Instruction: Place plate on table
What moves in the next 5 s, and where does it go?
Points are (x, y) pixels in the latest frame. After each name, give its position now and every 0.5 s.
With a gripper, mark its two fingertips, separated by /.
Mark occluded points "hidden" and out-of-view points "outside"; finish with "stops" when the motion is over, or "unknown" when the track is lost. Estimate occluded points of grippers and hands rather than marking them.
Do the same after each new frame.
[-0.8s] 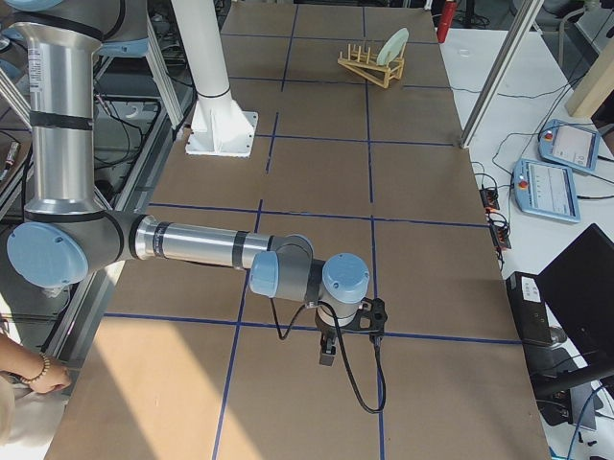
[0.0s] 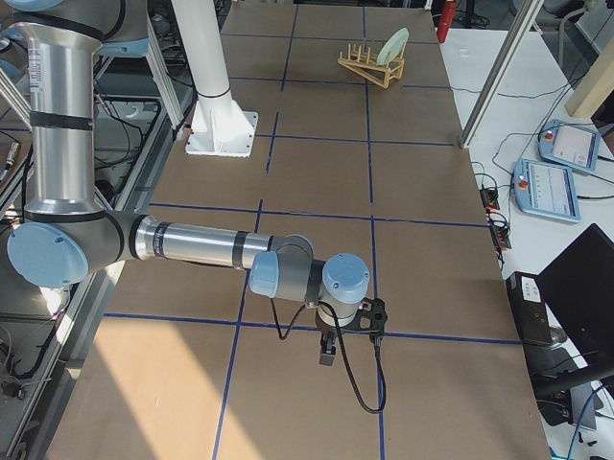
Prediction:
pale green plate: (392, 47) (392, 47) (392, 47) (392, 47) (392, 47) (393, 47) (394, 43) (395, 39) (394, 34) (364, 71) (339, 95)
right gripper: outside outside outside outside outside (400, 28)/(411, 24) (404, 25)/(410, 23) (407, 22)/(410, 21) (411, 18)/(414, 17) (380, 63)/(383, 62) (351, 99)/(354, 97)

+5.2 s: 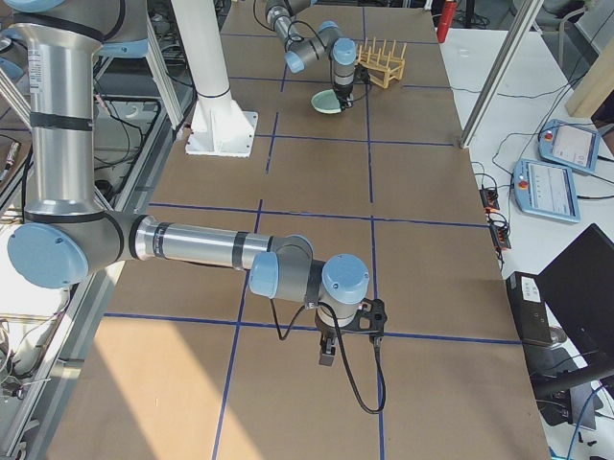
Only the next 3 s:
right gripper: (342, 109)/(345, 107) (354, 78)/(356, 77) (365, 47)/(367, 46) (376, 16)/(378, 15) outside outside outside

